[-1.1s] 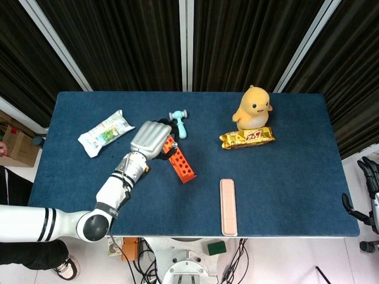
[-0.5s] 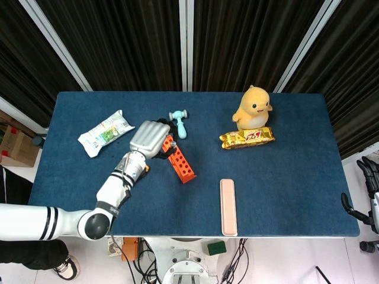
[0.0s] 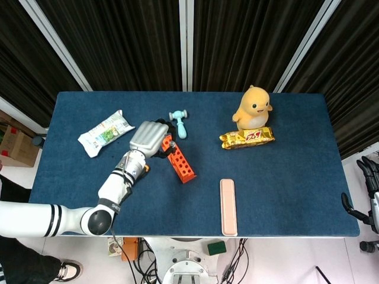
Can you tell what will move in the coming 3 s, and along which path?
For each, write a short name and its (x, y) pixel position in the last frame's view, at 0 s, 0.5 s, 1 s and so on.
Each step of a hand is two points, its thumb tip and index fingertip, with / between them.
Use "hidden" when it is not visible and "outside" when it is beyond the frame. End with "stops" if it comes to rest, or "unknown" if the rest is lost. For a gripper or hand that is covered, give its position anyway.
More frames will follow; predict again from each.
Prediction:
left robot hand: (172, 149)/(174, 138) (170, 150)/(172, 141) (171, 150)/(173, 141) (172, 152)/(174, 144) (170, 152)/(172, 144) (172, 153)/(178, 131) (142, 164)/(144, 128)

